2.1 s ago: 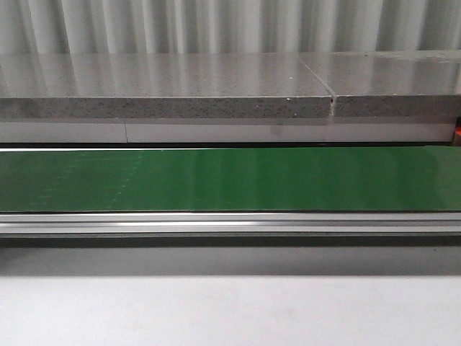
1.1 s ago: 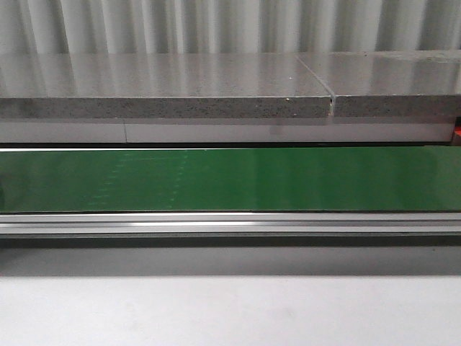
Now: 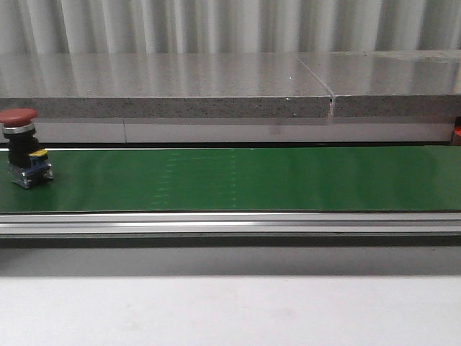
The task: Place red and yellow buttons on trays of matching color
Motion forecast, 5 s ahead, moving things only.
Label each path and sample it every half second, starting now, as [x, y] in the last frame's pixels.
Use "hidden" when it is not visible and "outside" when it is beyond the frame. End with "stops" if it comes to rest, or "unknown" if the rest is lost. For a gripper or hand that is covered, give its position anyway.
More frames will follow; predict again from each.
red mushroom push button: [26, 149] [50, 149] [79, 148] [107, 147] [135, 147] [162, 147] [189, 147] [216, 147] [244, 147] [271, 146] [300, 146]
yellow mushroom push button: hidden hidden hidden hidden hidden hidden hidden hidden hidden [1, 157] [19, 155]

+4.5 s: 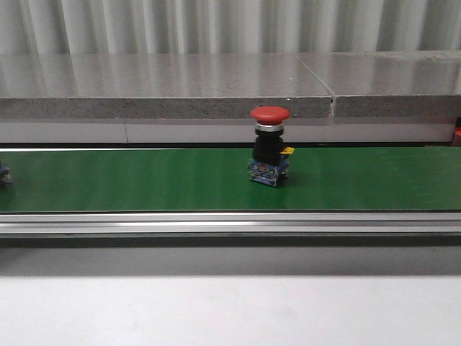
red mushroom push button: [270, 146] [299, 146] [328, 146] [358, 146] [389, 145] [418, 145] hidden hidden hidden hidden hidden
yellow mushroom push button: [0, 157] [19, 155] [37, 153] [65, 152] [94, 152] [123, 152] [151, 151] [179, 151] [209, 151] [239, 151] [270, 150]

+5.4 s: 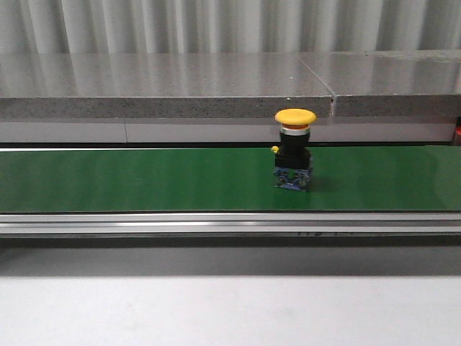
yellow mushroom push button: [294, 150] [323, 149] [351, 149] [378, 149] [410, 149] [439, 149] [457, 149] hidden hidden hidden hidden

